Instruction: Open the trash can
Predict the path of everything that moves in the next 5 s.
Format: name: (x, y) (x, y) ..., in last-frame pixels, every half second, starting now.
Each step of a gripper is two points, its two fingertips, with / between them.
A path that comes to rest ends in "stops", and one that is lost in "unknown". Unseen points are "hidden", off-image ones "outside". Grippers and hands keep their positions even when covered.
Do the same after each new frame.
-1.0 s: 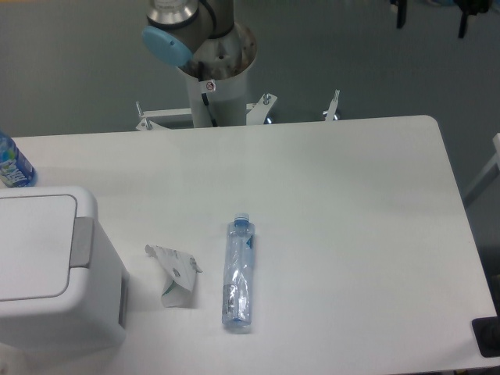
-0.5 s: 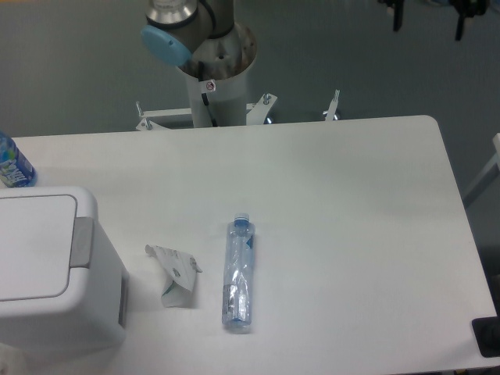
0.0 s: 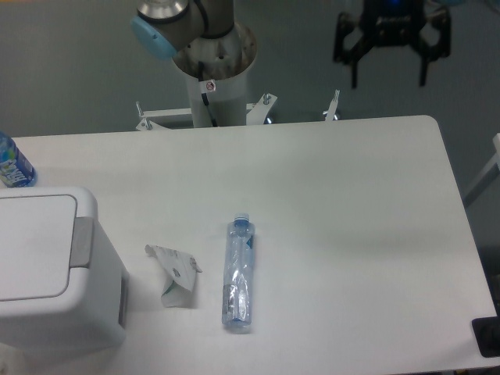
gripper: (425, 79)/(363, 82) (334, 142)/(273, 146) (273, 194)/(212, 202) (221, 226)/(159, 236) (167, 234)/(102, 241) (148, 239)/(83, 245) (150, 243)/(86, 248) (151, 246)/(87, 251) (150, 244)/(83, 249) (257, 215)/(191, 236) (322, 167)/(260, 174)

